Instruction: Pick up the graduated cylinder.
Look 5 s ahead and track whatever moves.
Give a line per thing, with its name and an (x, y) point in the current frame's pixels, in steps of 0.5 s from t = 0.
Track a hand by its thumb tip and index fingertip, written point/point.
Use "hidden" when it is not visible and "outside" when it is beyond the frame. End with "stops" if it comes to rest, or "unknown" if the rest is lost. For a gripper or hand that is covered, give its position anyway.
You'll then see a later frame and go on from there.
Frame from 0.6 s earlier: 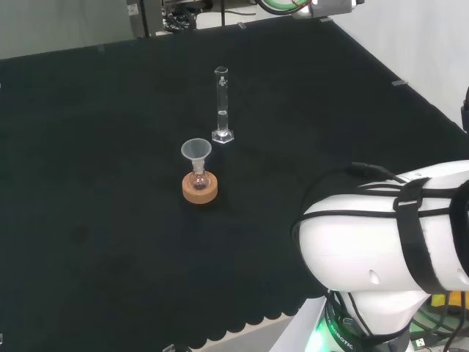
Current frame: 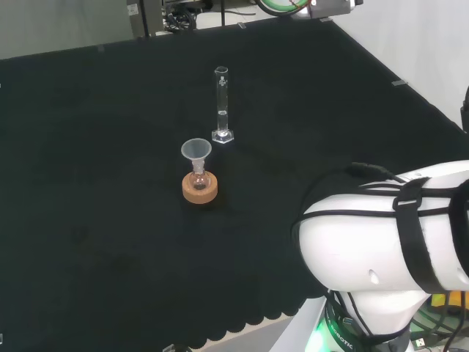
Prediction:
five-fingered robot hand: outside outside outside (241, 14)/(254, 0) (243, 30)/(253, 11) (244, 50)/(254, 25) (245, 69)/(253, 40) (244, 86)/(249, 55) (241, 96)/(244, 66) (236, 99)/(237, 69) (230, 102)/(231, 73)

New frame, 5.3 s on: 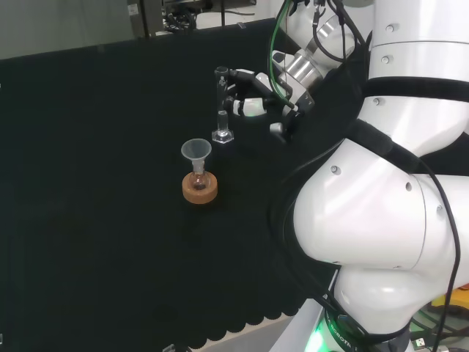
glass graduated cylinder: (222, 106) (222, 106) (222, 106) (222, 106) (222, 106) (222, 106) (222, 106) (223, 106) (226, 105) (229, 100) (234, 100)
five-fingered robot hand: (227, 103)/(226, 75) (224, 107)/(220, 78) (221, 109)/(215, 81) (219, 110)/(214, 83) (218, 110)/(212, 85) (218, 109)/(211, 89) (217, 110)/(211, 90) (217, 110)/(212, 95) (218, 107)/(215, 98) (219, 104)/(218, 95) (223, 104)/(221, 93)

